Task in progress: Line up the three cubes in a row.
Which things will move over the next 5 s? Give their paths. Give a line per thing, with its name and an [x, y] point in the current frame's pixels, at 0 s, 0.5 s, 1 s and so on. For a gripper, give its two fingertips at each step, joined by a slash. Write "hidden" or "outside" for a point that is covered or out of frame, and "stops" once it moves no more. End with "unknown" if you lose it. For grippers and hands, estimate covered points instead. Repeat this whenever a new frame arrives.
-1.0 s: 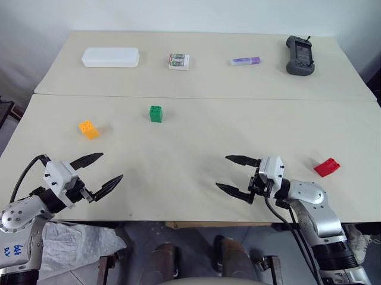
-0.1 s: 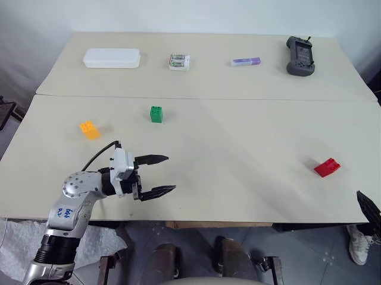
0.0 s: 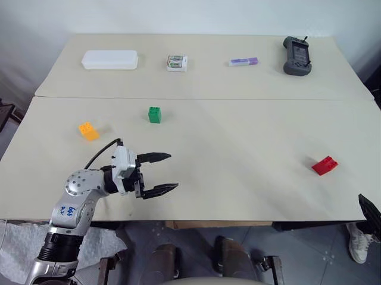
red cube: [324, 166] [329, 168] [330, 168] [277, 142] [229, 141] [227, 147] [229, 148] [235, 148] stops
green cube: [155, 115] [158, 114] [159, 114] [150, 116] [155, 115] [150, 115] [152, 115] [160, 113] [162, 113] [163, 113] [173, 135]
yellow-orange cube: [89, 131] [92, 129] [93, 129] [83, 133] [86, 131] [82, 133] [85, 132] [94, 128] [95, 128] [96, 127] [93, 128]
left gripper: [171, 156]/[179, 184] [172, 158]/[179, 186] [179, 159]/[184, 189] [170, 159]/[177, 188] [154, 159]/[166, 185] [146, 159]/[160, 185] [53, 182]/[83, 187] [113, 132]/[139, 142] [143, 118]/[169, 121] [155, 113]/[173, 113] [167, 128]/[175, 140]
right gripper: [380, 183]/[360, 194] [362, 156]/[335, 173] [332, 159]/[317, 172] [276, 134]/[270, 148] [223, 134]/[223, 148] [224, 133]/[226, 157] [244, 129]/[235, 157] [259, 133]/[246, 156] [271, 133]/[255, 155] [274, 132]/[257, 155] [276, 140]/[260, 164]

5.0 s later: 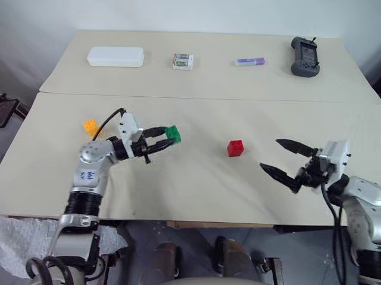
green cube: [173, 135] [196, 150] [196, 147] [192, 148] [193, 148] stops
yellow-orange cube: [93, 128] [92, 128] [92, 128] [86, 130] [89, 129] [91, 129] [89, 130] [97, 127] [132, 119] [152, 136] [161, 147]
left gripper: [167, 128]/[175, 140] [196, 141]/[198, 155] [196, 139]/[198, 154] [159, 140]/[165, 163] [99, 156]/[118, 164] [40, 172]/[70, 165] [74, 131]/[102, 128] [90, 128]/[108, 125] [127, 118]/[138, 126] [149, 131]/[155, 143] [159, 142]/[163, 154]
right gripper: [276, 140]/[260, 164] [277, 148]/[263, 173] [276, 154]/[262, 178] [265, 145]/[251, 169] [245, 142]/[234, 170] [225, 138]/[218, 170] [233, 131]/[222, 160] [232, 132]/[221, 161] [254, 138]/[241, 165] [266, 146]/[252, 173] [274, 154]/[259, 180]

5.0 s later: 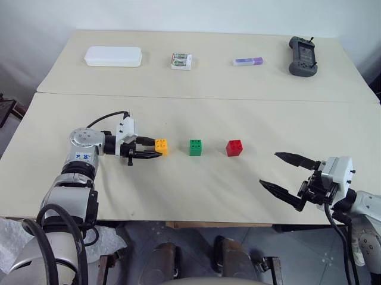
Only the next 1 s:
left gripper: [159, 142]/[163, 154] [132, 145]/[137, 165] [107, 141]/[115, 167]
right gripper: [274, 154]/[259, 180] [274, 148]/[261, 174] [271, 144]/[263, 172]

